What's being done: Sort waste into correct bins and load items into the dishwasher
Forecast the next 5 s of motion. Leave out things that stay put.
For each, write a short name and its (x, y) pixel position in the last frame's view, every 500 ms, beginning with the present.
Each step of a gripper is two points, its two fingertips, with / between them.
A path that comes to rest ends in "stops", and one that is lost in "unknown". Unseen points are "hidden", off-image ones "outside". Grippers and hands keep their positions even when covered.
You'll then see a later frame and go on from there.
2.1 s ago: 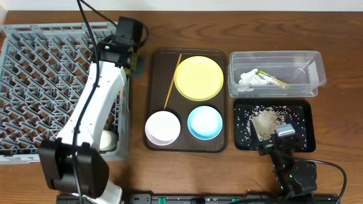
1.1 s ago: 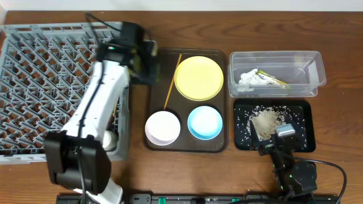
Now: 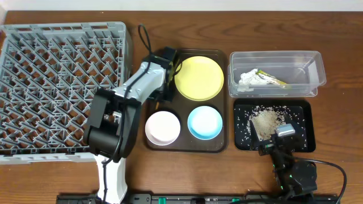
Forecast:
wooden chopstick: (165, 82) (136, 57) (117, 56) hidden (117, 83) (117, 83) (117, 83) (117, 83) hidden hidden (117, 83)
light blue bowl: (205, 122) (205, 122) (205, 122) (205, 122) (205, 122) (205, 122) (204, 122) (191, 110) (107, 68) (89, 61) (91, 64)
left gripper: (159, 95)/(164, 96) (132, 85)/(136, 86) (114, 90)/(120, 90) (116, 90)/(130, 91) (139, 96)/(157, 98) (179, 115)/(191, 119) (184, 121)/(192, 123) (173, 109)/(179, 111) (96, 74)/(100, 72) (77, 63)/(81, 60) (76, 64)/(81, 61)

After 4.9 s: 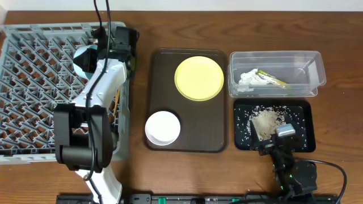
light blue bowl: (88, 62) (100, 69) (110, 85) stops
pale pink bowl: (163, 128) (163, 128) (163, 128) (163, 128) (163, 128) (166, 129) hidden hidden (77, 108) (83, 107) (86, 107)
left gripper: (74, 62)/(79, 59) (82, 70)/(88, 66) (120, 85)/(128, 80) (135, 113)/(147, 114) (143, 131)/(154, 133) (147, 129)/(154, 131) (92, 105)/(97, 104) (80, 108)/(84, 107) (67, 112)/(72, 109) (70, 109)/(75, 107) (73, 109)/(78, 107)

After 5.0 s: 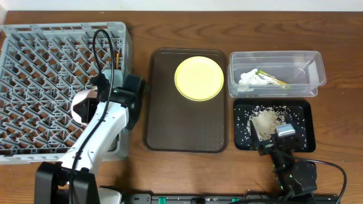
pale pink bowl: (86, 107) (87, 108) (101, 112) (109, 113) stops
yellow plate: (199, 78) (199, 78) (199, 78) (199, 78) (199, 78) (193, 84) (187, 91) (111, 70) (65, 75) (68, 78) (75, 76)
left gripper: (73, 109)/(78, 107) (74, 112)/(79, 110) (101, 114)/(112, 111) (129, 104)/(146, 105) (155, 83)/(168, 81) (161, 83)/(170, 81) (162, 89)/(169, 88) (94, 73)/(101, 71) (52, 79)/(59, 77) (59, 80)/(66, 78) (61, 81)/(85, 78)

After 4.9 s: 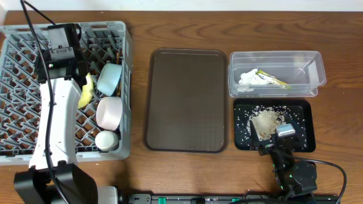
yellow plate: (74, 80) (78, 60) stops
left gripper: (64, 83)/(81, 79) (50, 73)/(102, 70) (90, 90)/(147, 96) (86, 85)/(143, 89) (87, 93)/(136, 96) (91, 110)/(129, 110) (96, 114)/(130, 114) (100, 115)/(133, 114) stops

